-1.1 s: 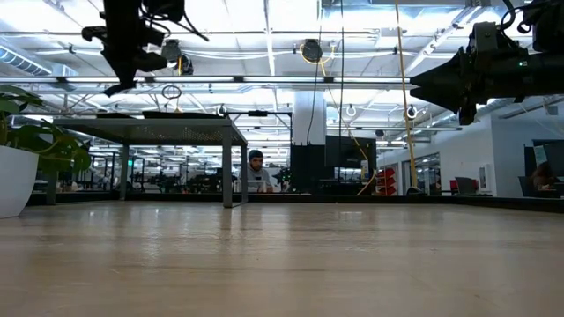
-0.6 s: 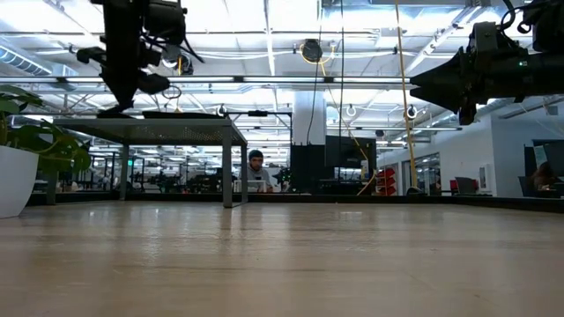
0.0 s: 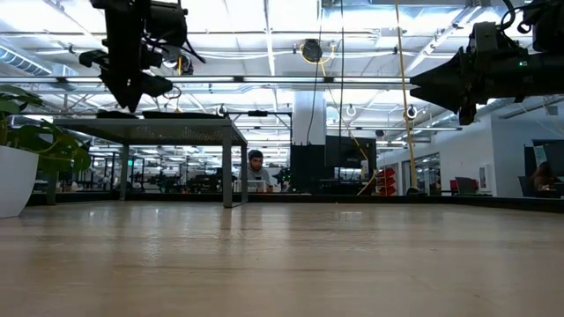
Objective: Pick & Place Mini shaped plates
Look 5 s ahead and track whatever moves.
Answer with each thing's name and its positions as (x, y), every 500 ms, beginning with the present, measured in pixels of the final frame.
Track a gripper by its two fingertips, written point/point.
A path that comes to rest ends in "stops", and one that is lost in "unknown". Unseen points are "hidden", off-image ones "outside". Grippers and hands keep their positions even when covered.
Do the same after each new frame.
robot's left gripper: (125, 108)/(132, 112) (139, 71)/(153, 73) (133, 50)/(145, 44) (121, 53)/(131, 44) (114, 62)/(121, 50) (134, 61)/(139, 47) (142, 63)/(144, 47) (146, 89)/(149, 78) stops

